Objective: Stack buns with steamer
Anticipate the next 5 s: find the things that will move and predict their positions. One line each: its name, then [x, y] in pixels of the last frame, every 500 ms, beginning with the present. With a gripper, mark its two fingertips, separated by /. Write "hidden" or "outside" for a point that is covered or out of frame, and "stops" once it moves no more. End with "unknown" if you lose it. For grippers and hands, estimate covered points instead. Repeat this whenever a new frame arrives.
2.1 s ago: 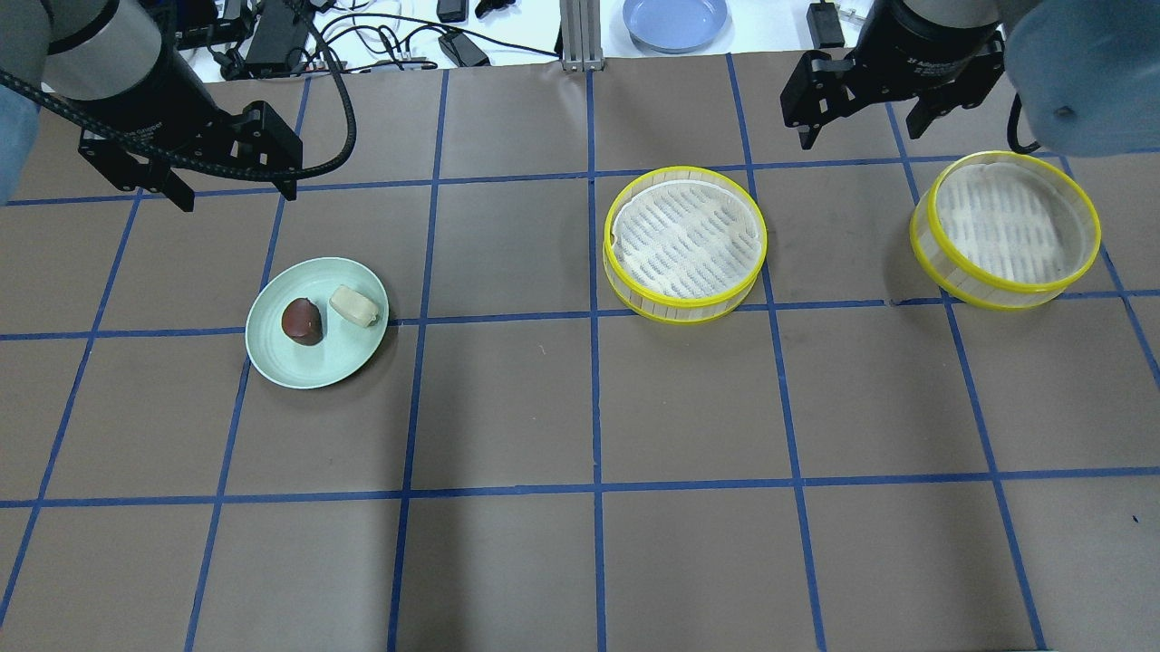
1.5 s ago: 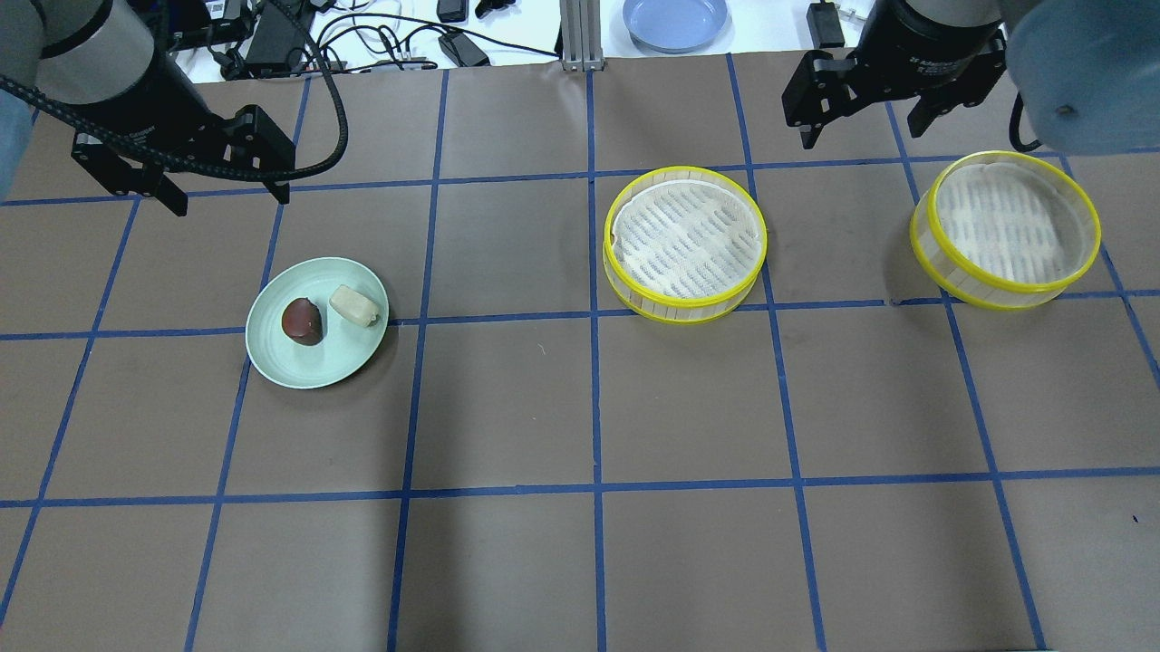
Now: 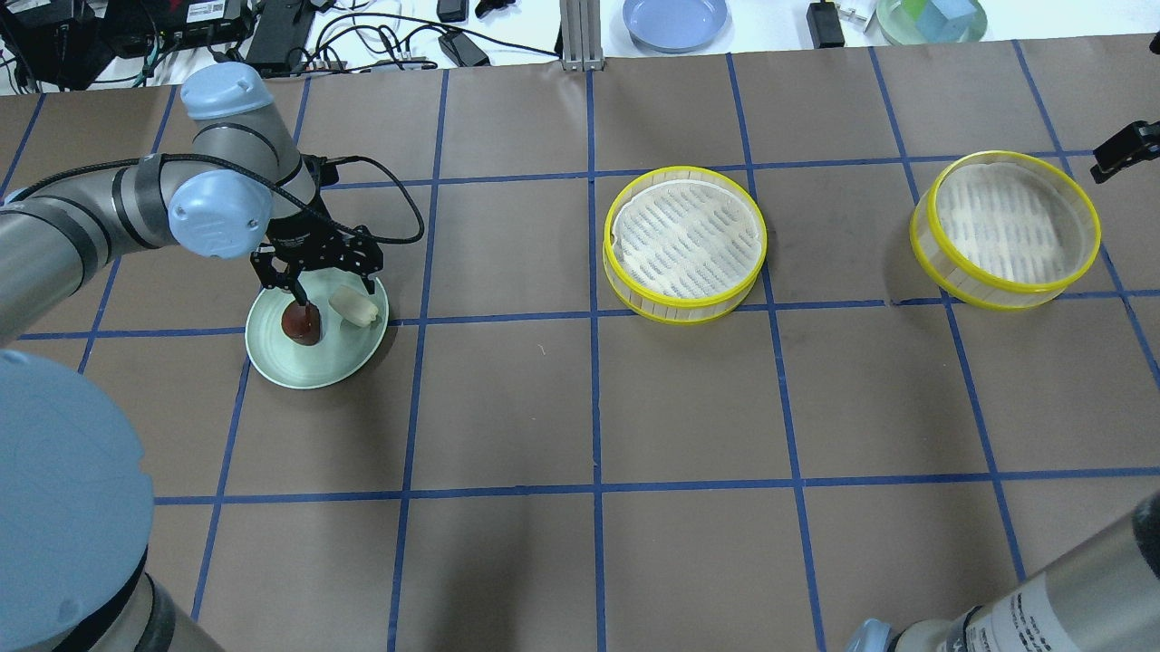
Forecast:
white bun: [353, 306] [354, 302] [355, 297] [363, 275] [449, 224] [568, 199] [615, 206] [644, 212] stops
yellow-rimmed steamer tray: [1004, 230] [1004, 230] [1004, 230] [1006, 231] [1014, 236] [1024, 229] [1015, 213] [1004, 199] [987, 190] [942, 179] [853, 174]
robot's left gripper: [308, 300]/[370, 289] [317, 316]/[372, 302] [358, 308]/[366, 306] [346, 274]/[353, 272] [417, 216]/[422, 213] [562, 193]/[566, 189] [644, 224]/[649, 219] [644, 240]/[675, 210] [635, 231]/[684, 184] [612, 216]/[666, 174] [461, 183]/[525, 157]
robot's right gripper: [1098, 175]/outside [1065, 200]/[1127, 188] [1059, 216]/[1116, 201] [1073, 222]/[1088, 218] [1077, 222]/[1083, 220] [1092, 208]/[1098, 206] [1089, 193]/[1095, 192] [1080, 182]/[1086, 181] [1066, 177]/[1073, 176] [1026, 161]/[1033, 161] [929, 166]/[936, 165]

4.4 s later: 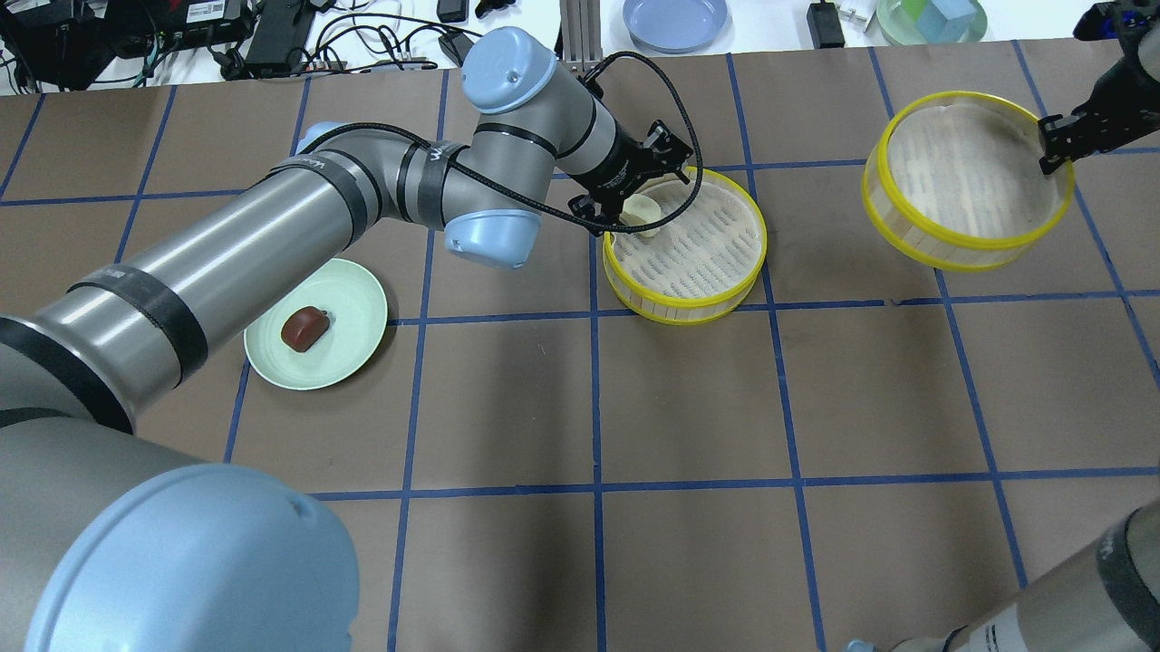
brown bun: [304, 328] [304, 328] [304, 328] [304, 328] [304, 328] [305, 327] [306, 327] [310, 317] [331, 278] [387, 219] [485, 175]
yellow-rimmed steamer tray: [968, 181] [881, 173] [783, 181] [701, 192] [692, 211] stops
robot's left gripper: [629, 225]/[680, 180] [515, 187]/[576, 155] [347, 199]/[416, 191] [269, 266]/[328, 277] [272, 316]/[314, 335] [295, 340]/[333, 357] [290, 319]/[329, 337] [304, 314]/[321, 321] [332, 270]/[340, 272] [385, 210]/[392, 210] [479, 168]/[484, 164]
robot's right gripper: [1044, 167]/[1051, 166] [964, 161]/[970, 160] [840, 180]/[847, 180] [782, 189]/[789, 189] [774, 211]/[780, 211] [769, 218]/[776, 218] stops

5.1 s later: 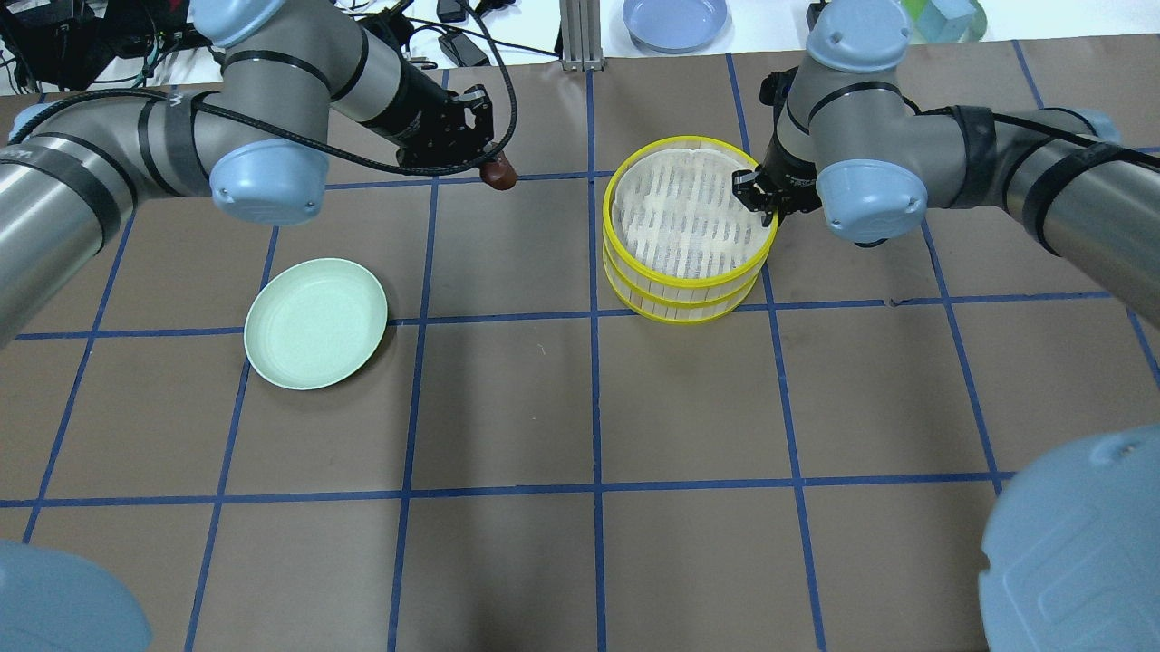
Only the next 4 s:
brown bun: [497, 170] [570, 180] [641, 191] [635, 227] stops
robot's left gripper: [491, 166]/[496, 162] [592, 168]/[597, 162] [634, 189]/[640, 181] [628, 213]/[669, 164] [613, 198]/[662, 141] [504, 173]/[564, 130] [329, 188]/[407, 172] [190, 212]/[286, 214] [216, 202]/[310, 194]
robot's right gripper: [766, 221]/[774, 221] [763, 220]/[776, 221] [748, 195]/[797, 198] [758, 159]/[831, 163] [790, 105]/[879, 109] [822, 116]/[932, 121] [840, 138]/[957, 143] [836, 139]/[950, 142] [835, 138]/[948, 140]

